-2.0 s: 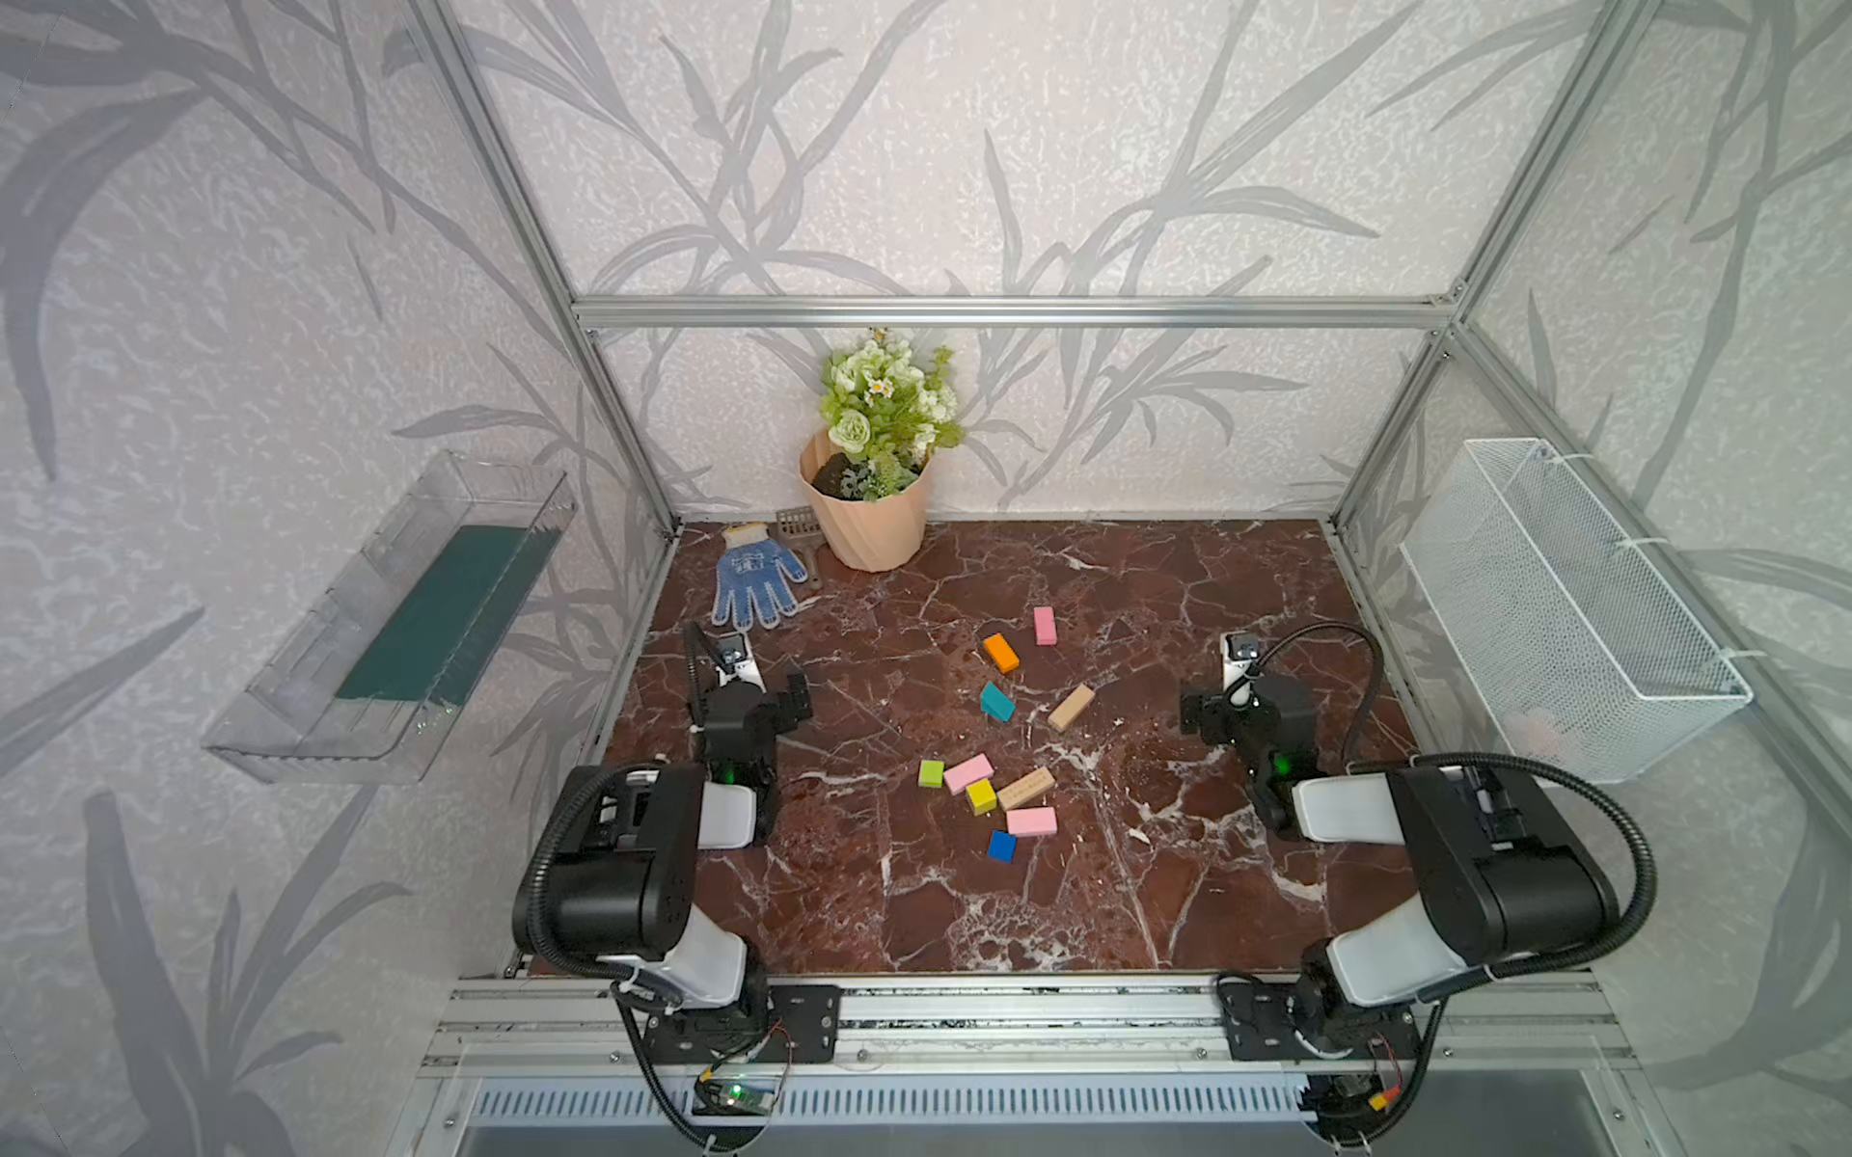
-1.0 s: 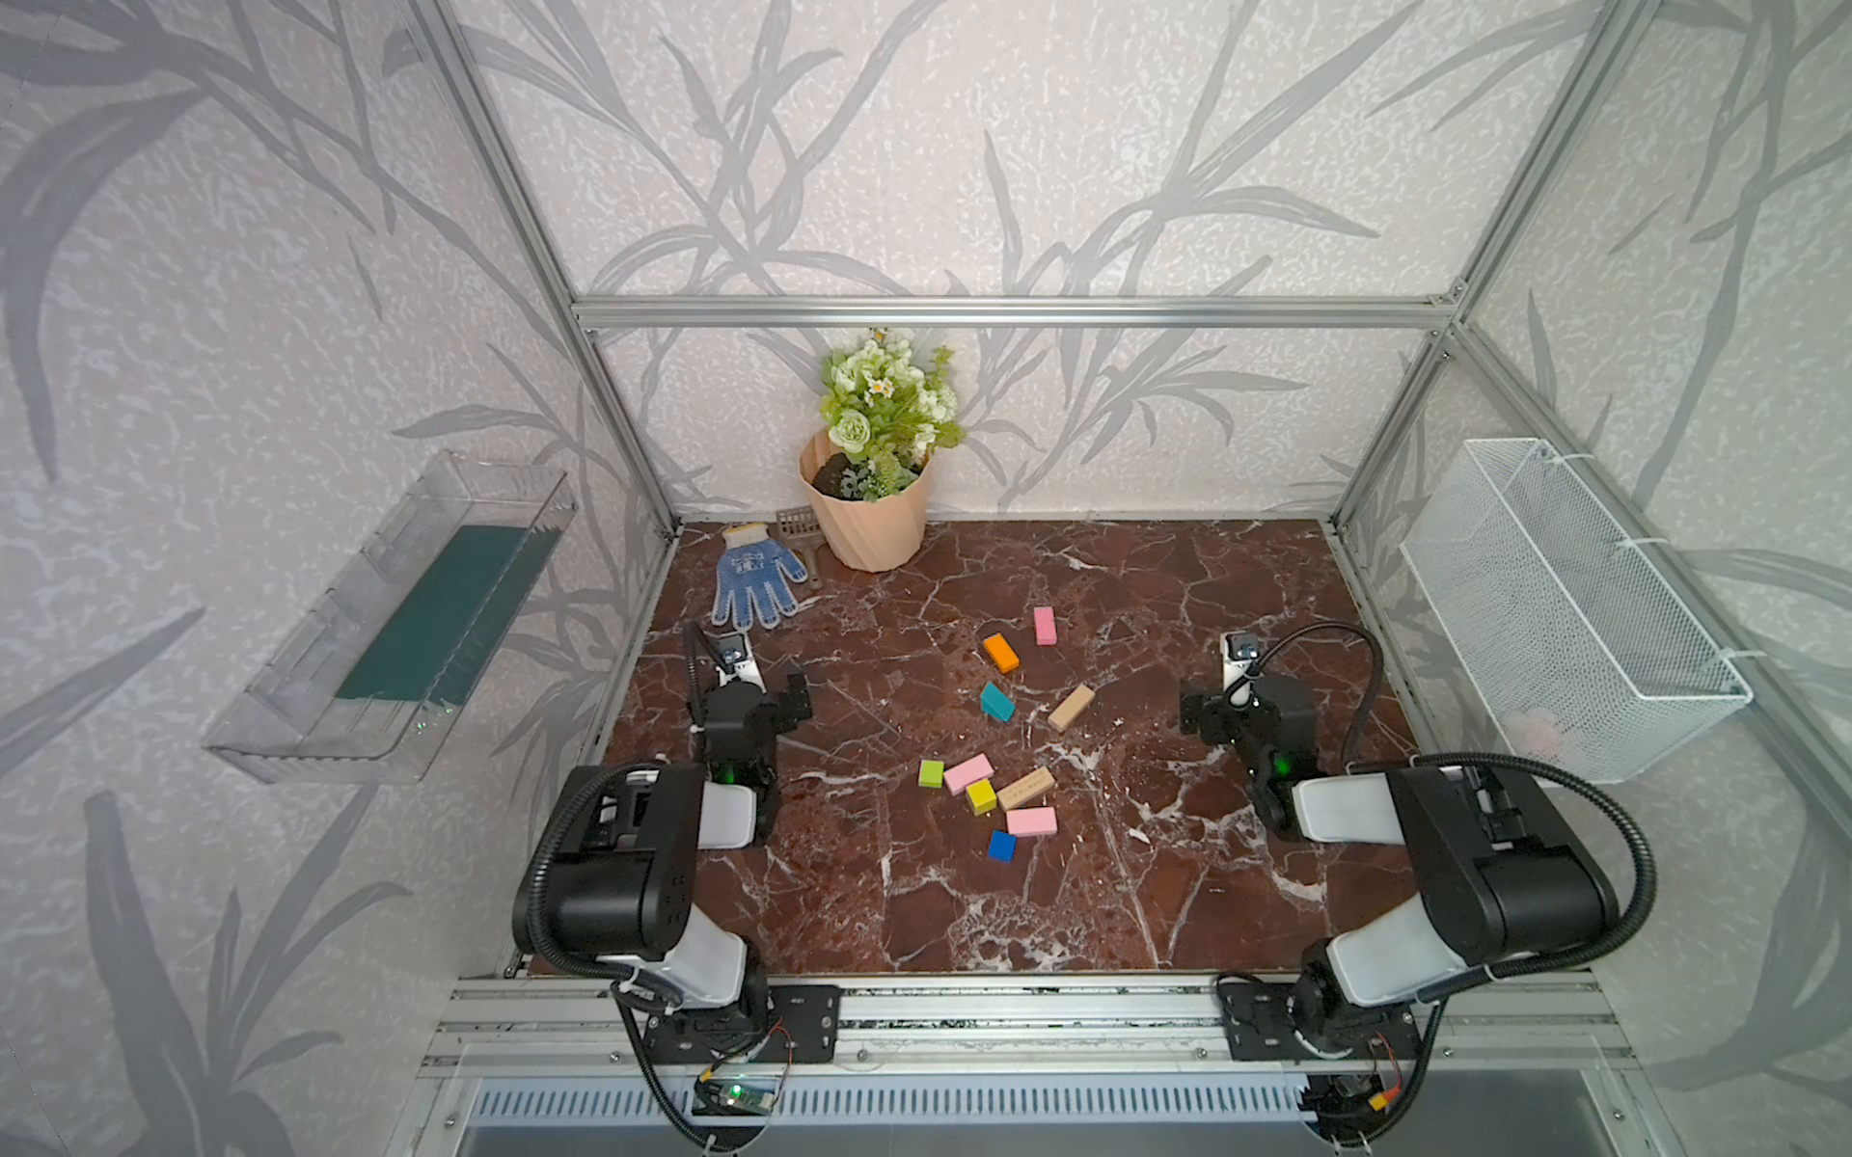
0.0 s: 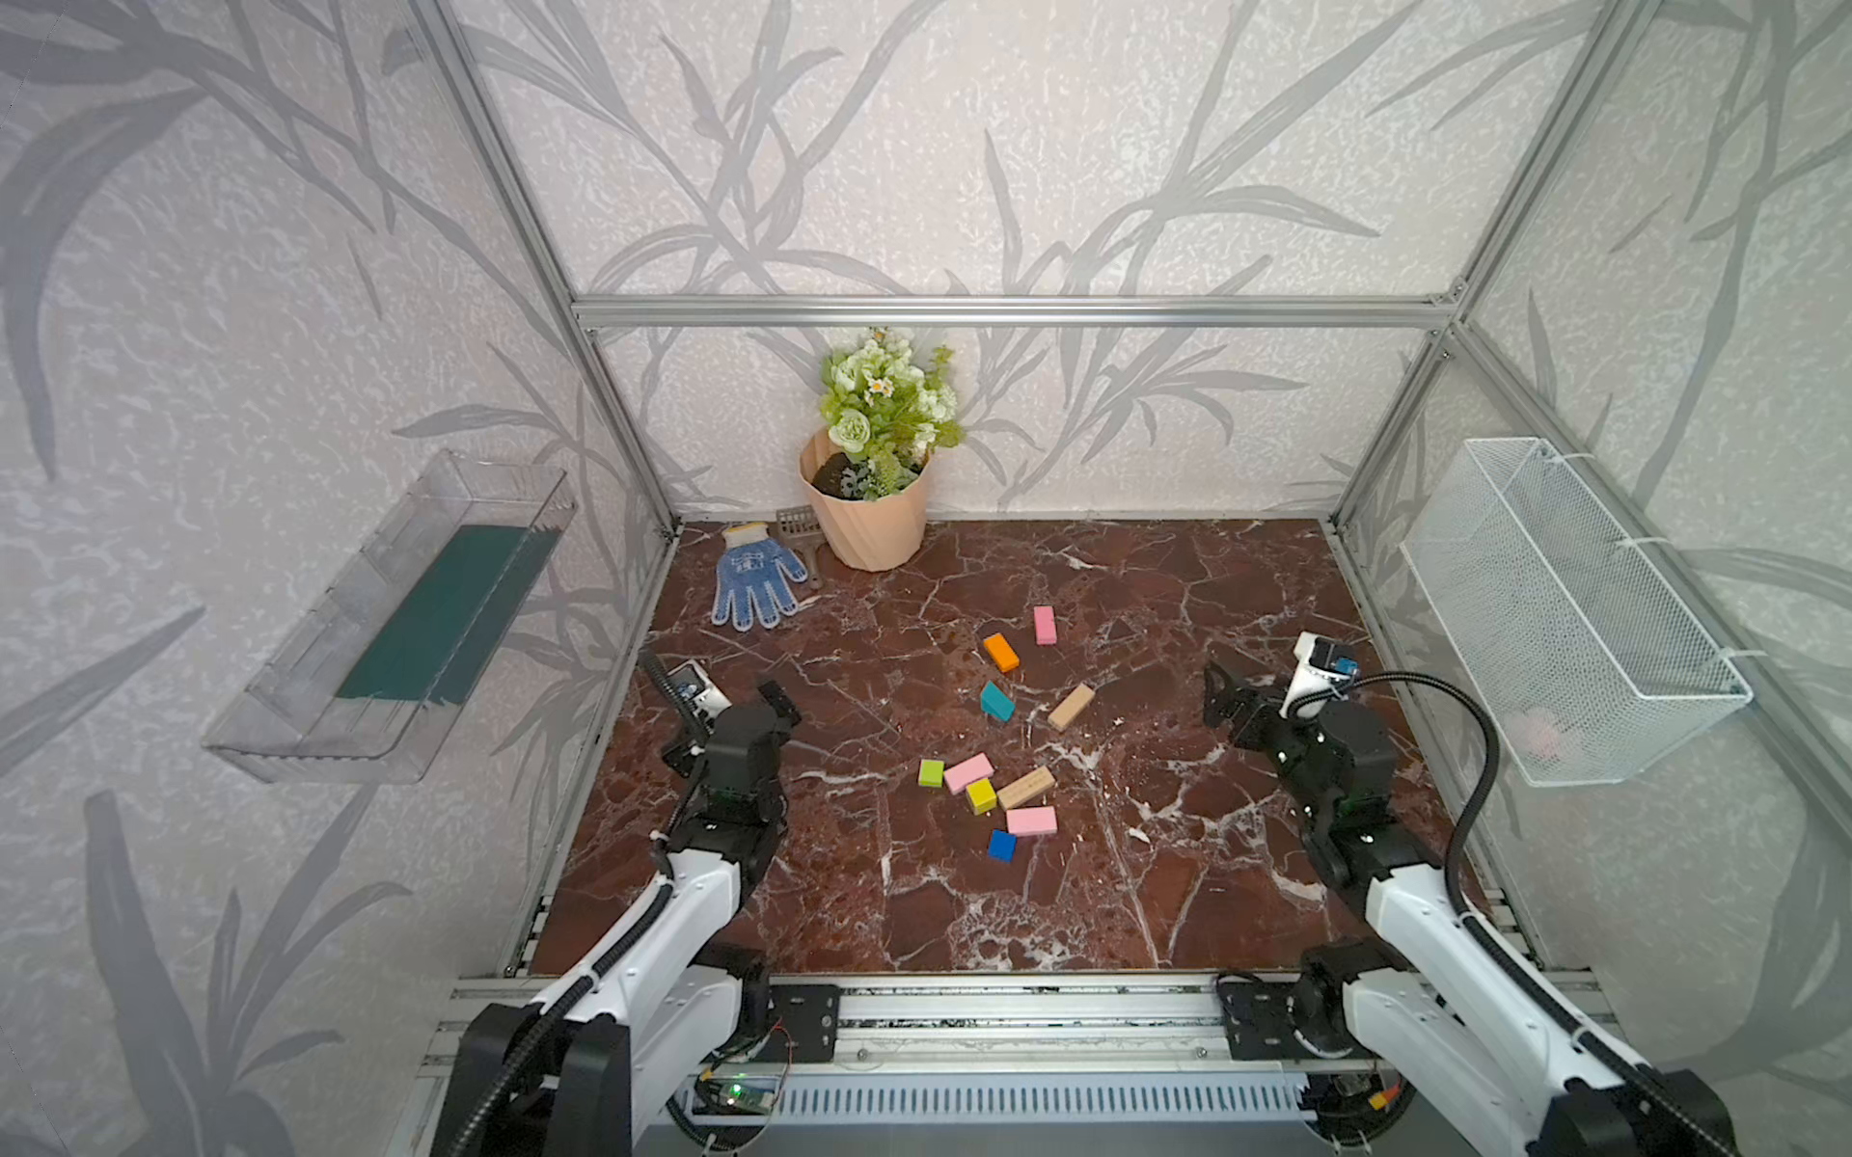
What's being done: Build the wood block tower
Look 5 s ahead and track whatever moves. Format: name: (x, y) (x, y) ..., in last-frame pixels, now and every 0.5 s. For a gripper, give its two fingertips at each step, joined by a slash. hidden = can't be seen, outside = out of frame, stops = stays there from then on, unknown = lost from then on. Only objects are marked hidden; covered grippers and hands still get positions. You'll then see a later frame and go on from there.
robot's left gripper: (690, 716)/(757, 673) (687, 727)/(750, 679) (684, 728)/(745, 679) (683, 729)/(743, 679) (682, 729)/(743, 679) (682, 730)/(742, 679) (682, 731)/(742, 680) (681, 732)/(740, 681) (704, 713)/(766, 671) (817, 654)/(884, 650) (839, 657)/(905, 661)
robot's right gripper: (1207, 666)/(1270, 679) (1060, 698)/(1115, 682) (1030, 708)/(1086, 686) (1023, 714)/(1076, 689) (1041, 743)/(1098, 715) (1039, 726)/(1103, 717) (1024, 715)/(1088, 712) (1021, 698)/(1073, 696) (1052, 701)/(1102, 699) (1108, 683)/(1158, 685) (1110, 681)/(1160, 683)

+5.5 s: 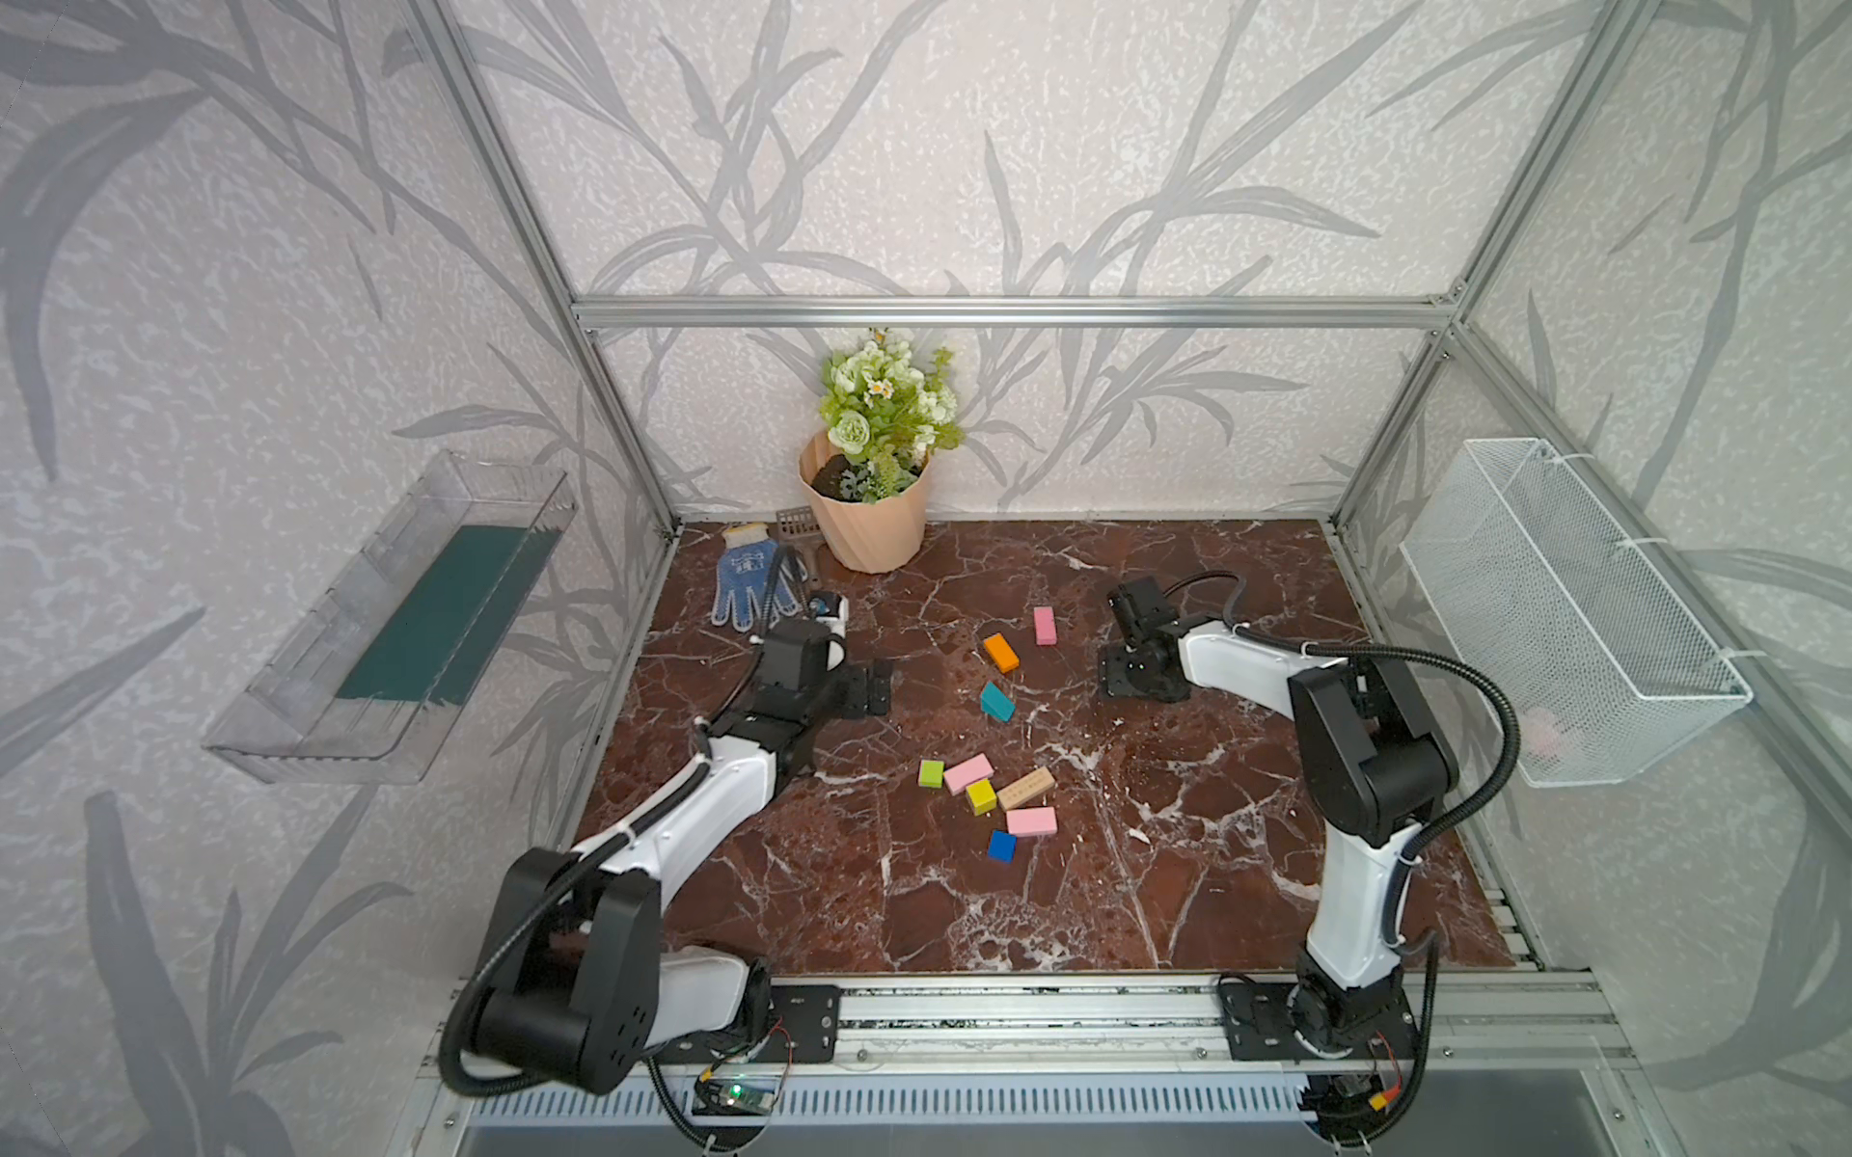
robot's left gripper: (822, 657)/(890, 663) (858, 686)/(915, 704) stops
robot's right gripper: (1109, 683)/(1158, 685) (1106, 687)/(1157, 690) (1109, 678)/(1167, 681) (1059, 741)/(1125, 726) (1042, 751)/(1108, 743) (1021, 745)/(1084, 731) (996, 788)/(1053, 766) (994, 805)/(1049, 777) (999, 800)/(1046, 775) (1013, 793)/(1061, 769) (1098, 755)/(1154, 749)

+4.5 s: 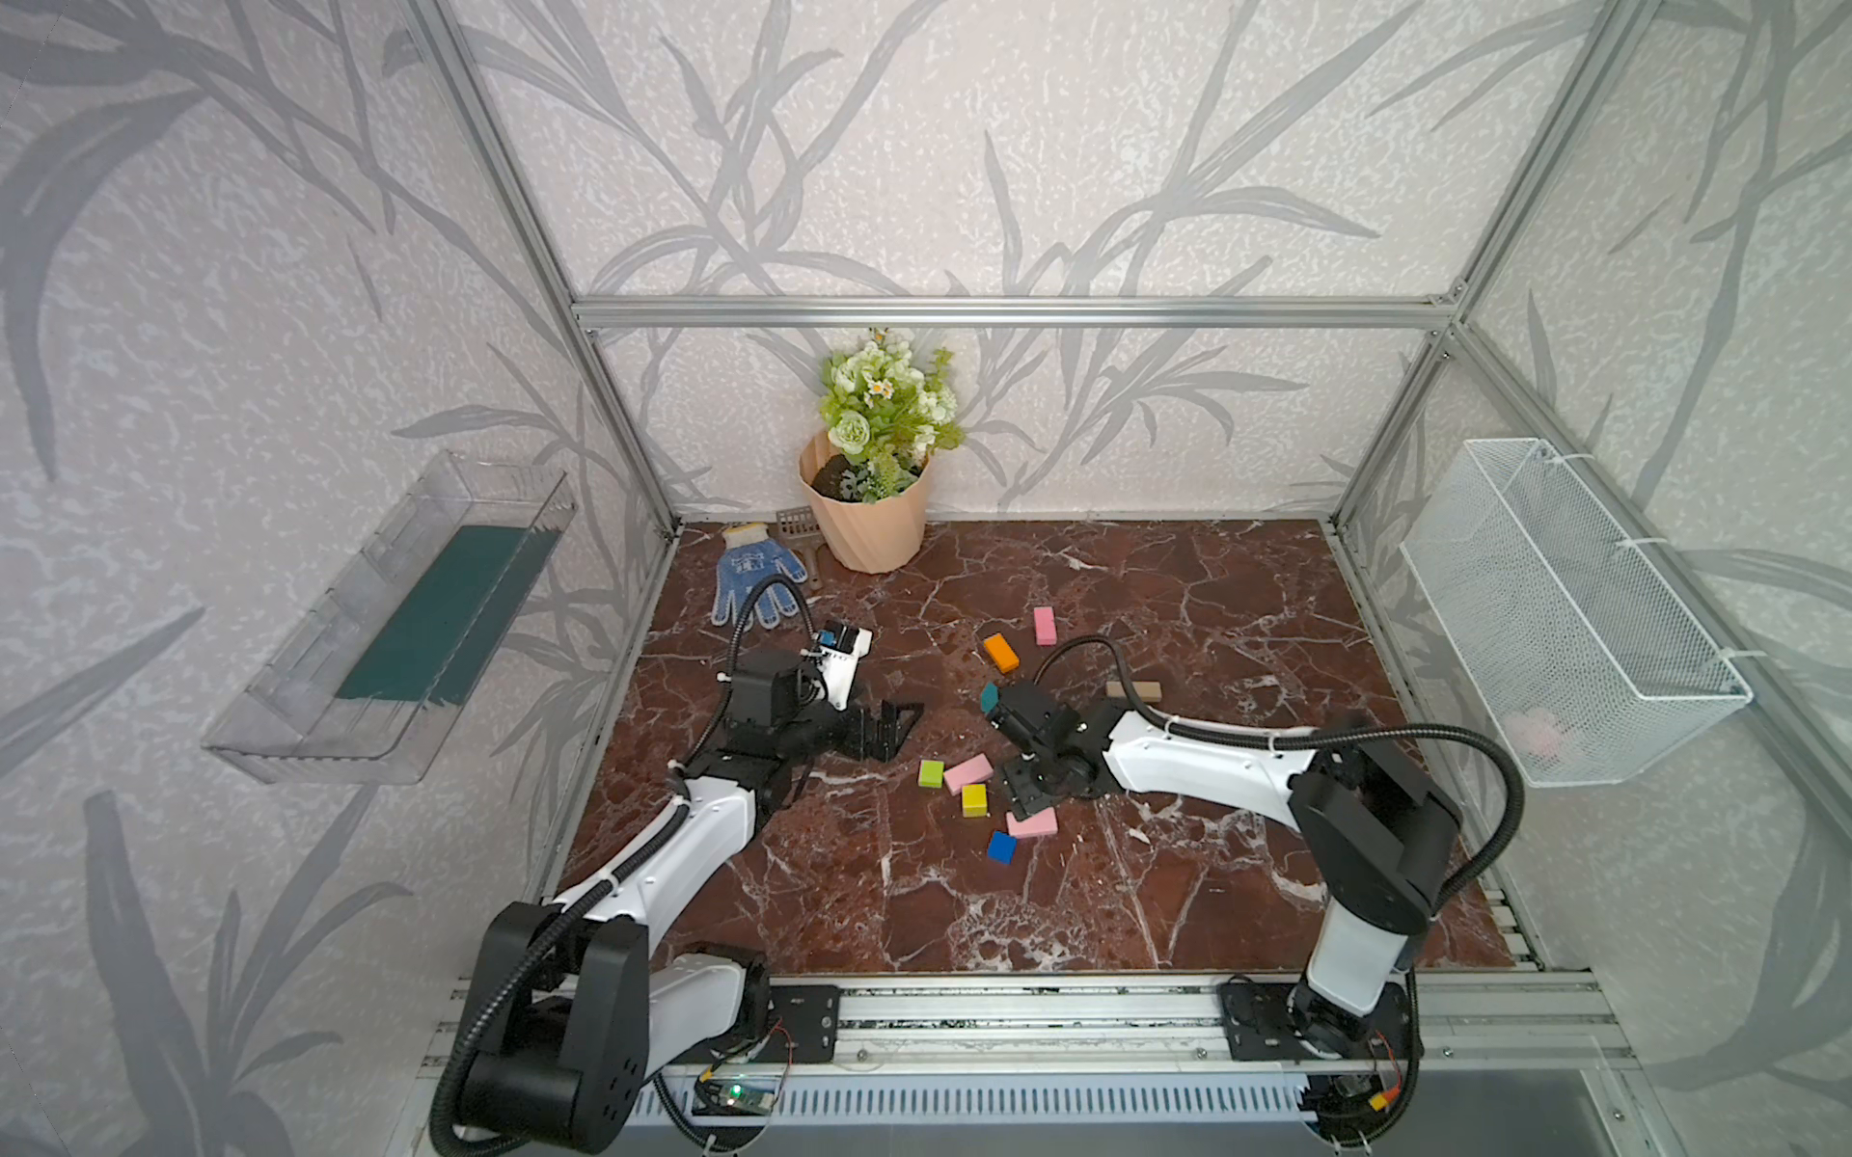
robot's right gripper: (1013, 793)/(1061, 769) (1098, 755)/(1154, 749) (1127, 754)/(1183, 755) (1118, 740)/(1172, 742) (1110, 735)/(1161, 738) (1109, 724)/(1160, 729) (1108, 717)/(1158, 720) stops

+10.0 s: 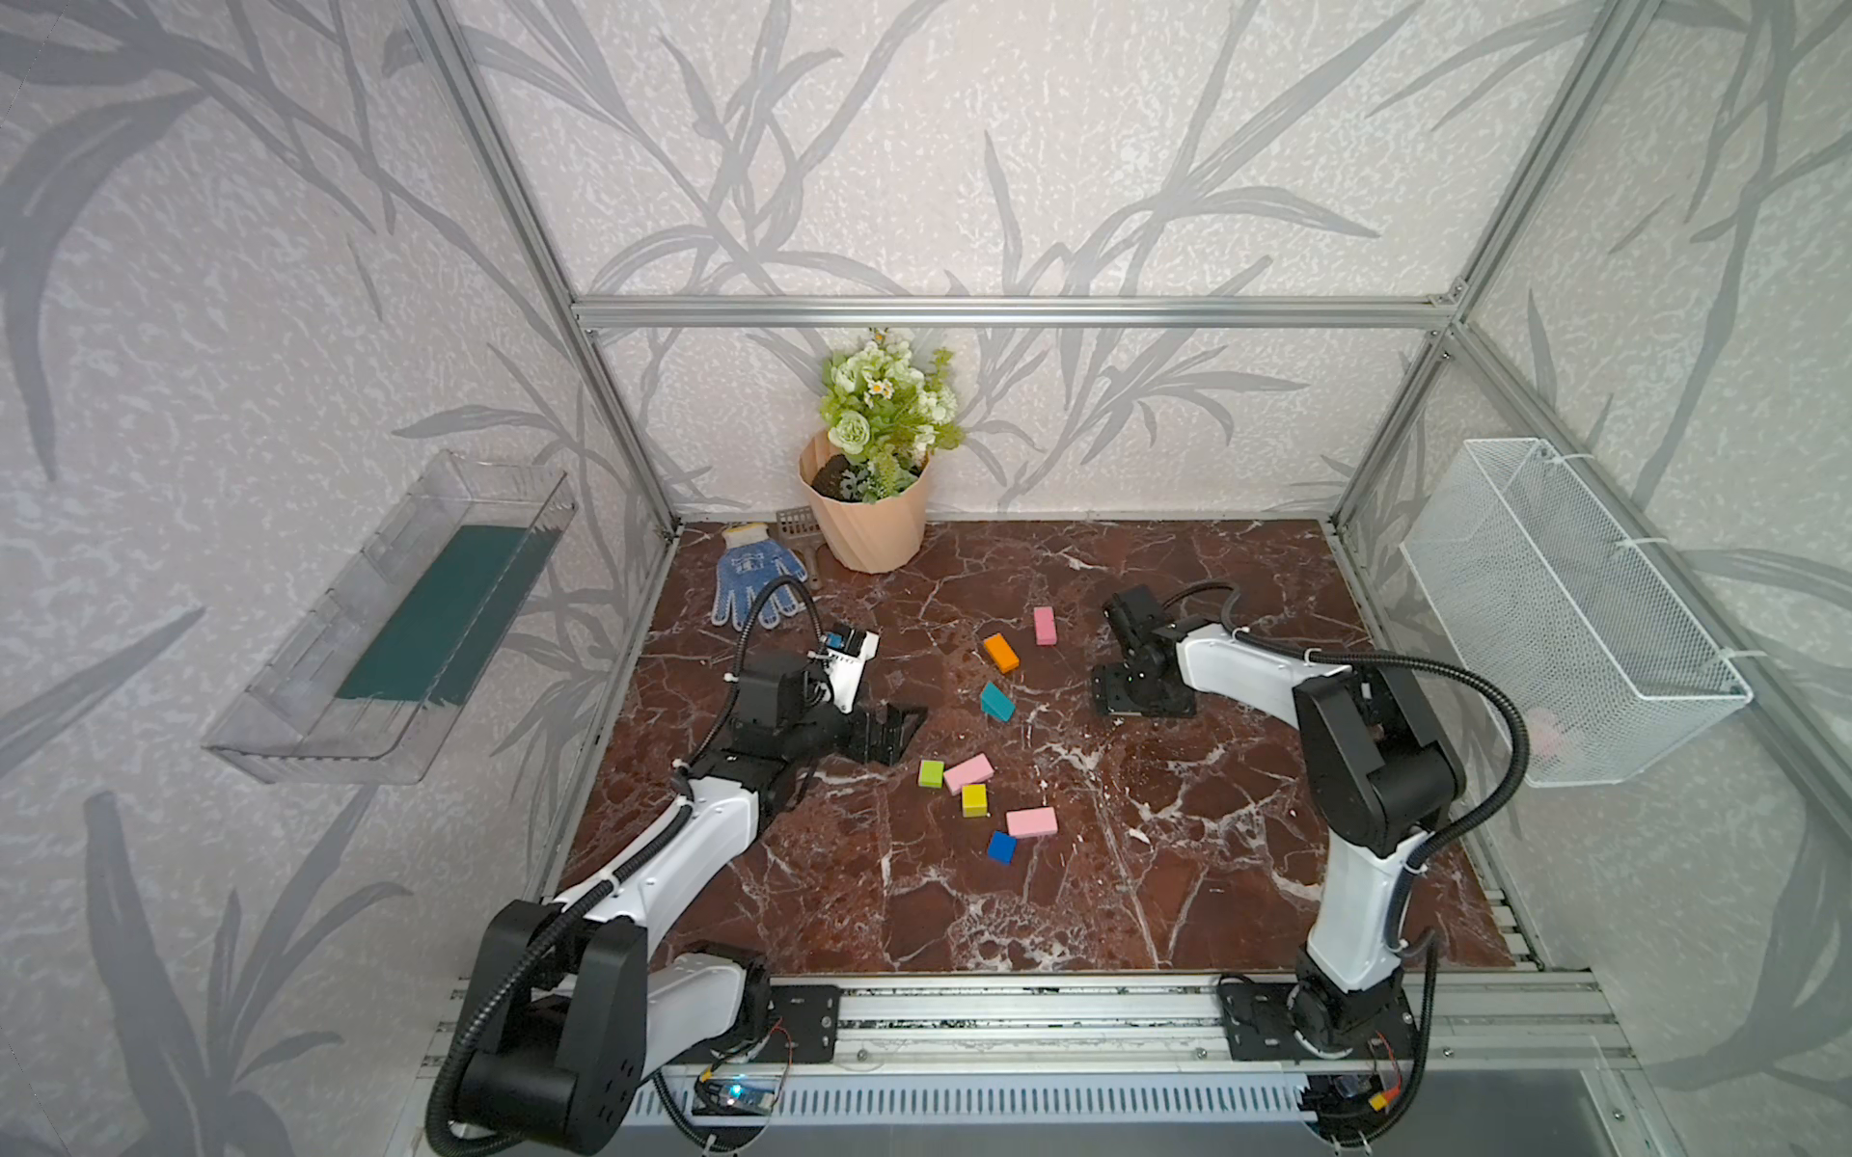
robot's right gripper: (1104, 705)/(1164, 706) (1103, 674)/(1172, 675) (1086, 722)/(1149, 718) (989, 797)/(1036, 762) (989, 814)/(1029, 784) (995, 825)/(1032, 798) (1009, 841)/(1041, 818) (1020, 853)/(1045, 834) (1020, 843)/(1041, 828) (1034, 828)/(1052, 818) (1064, 785)/(1085, 778)

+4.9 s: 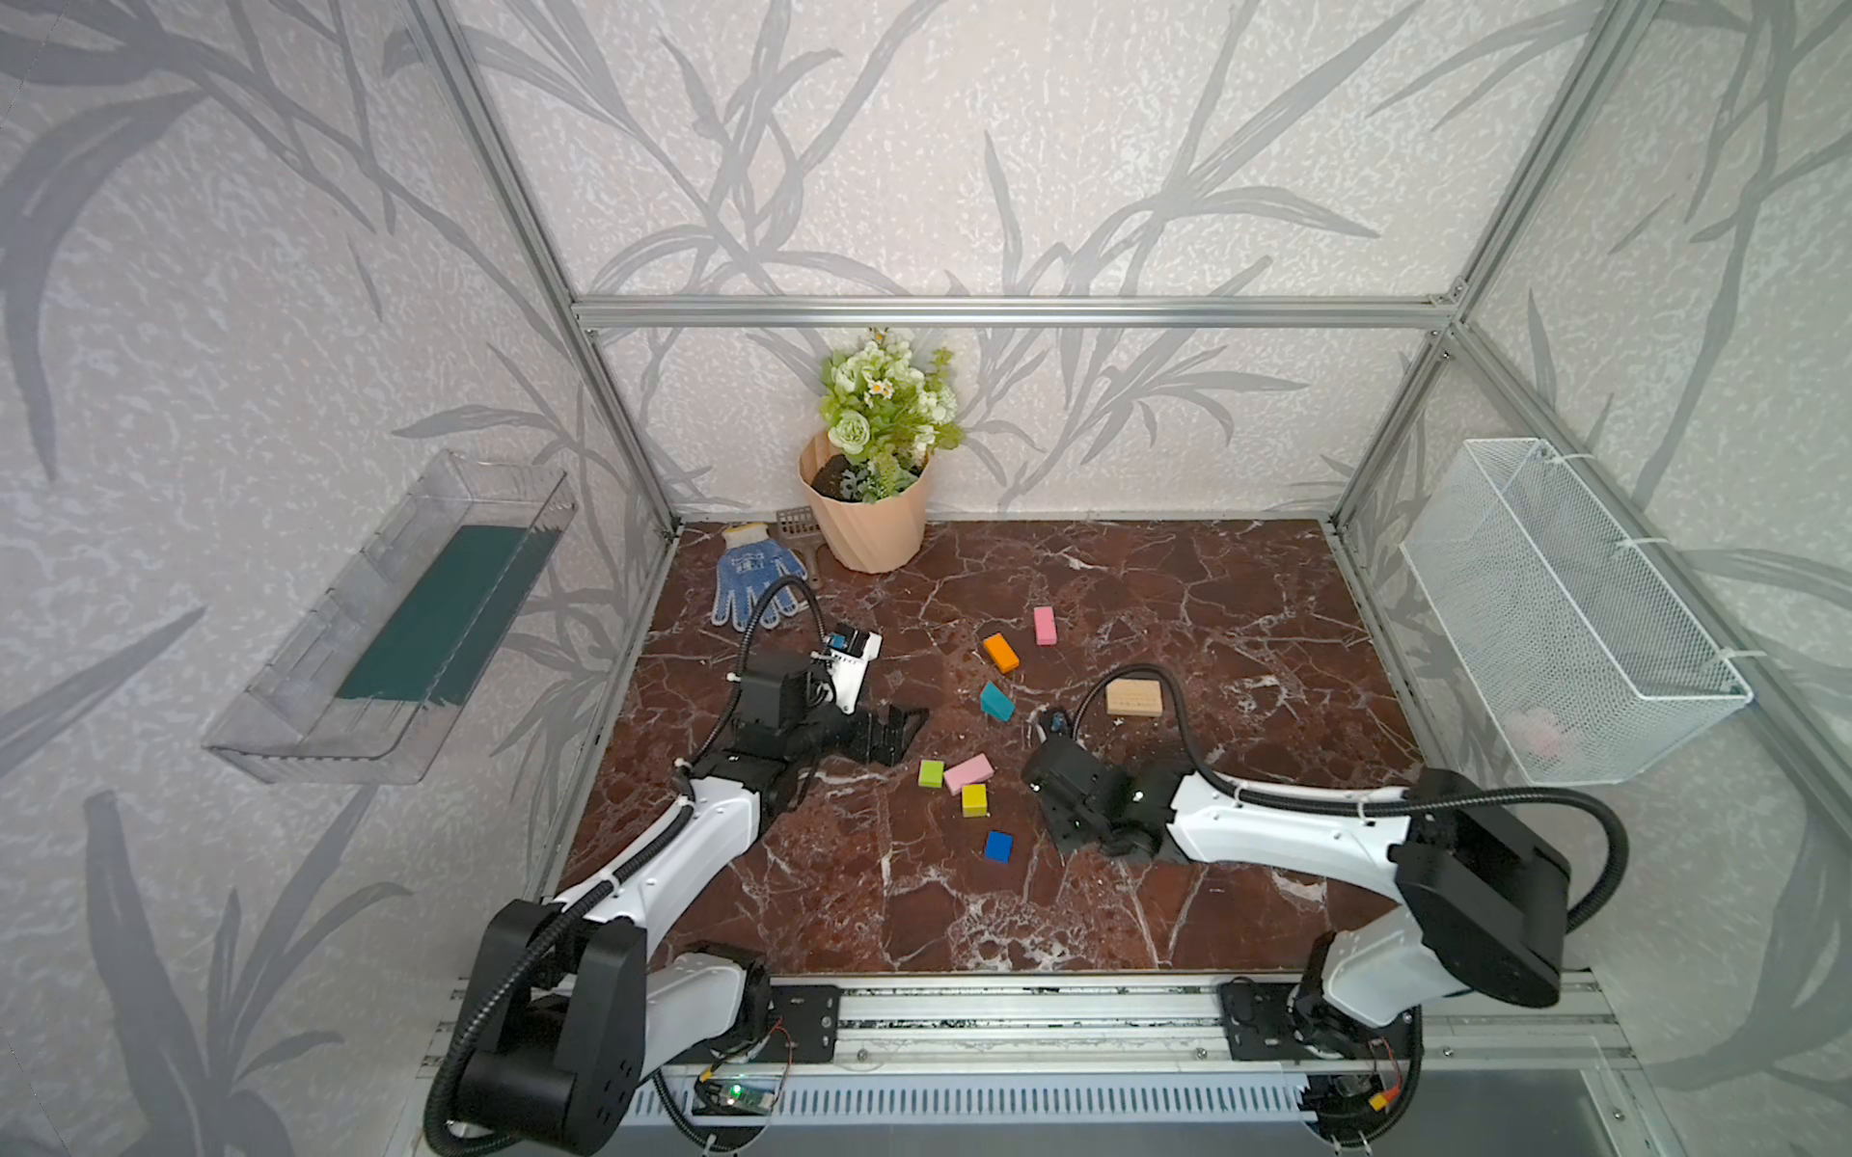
robot's right gripper: (1057, 804)/(1077, 796) (1127, 733)/(1149, 732) (1166, 712)/(1188, 712) (1162, 692)/(1183, 693) (1141, 688)/(1162, 689) stops

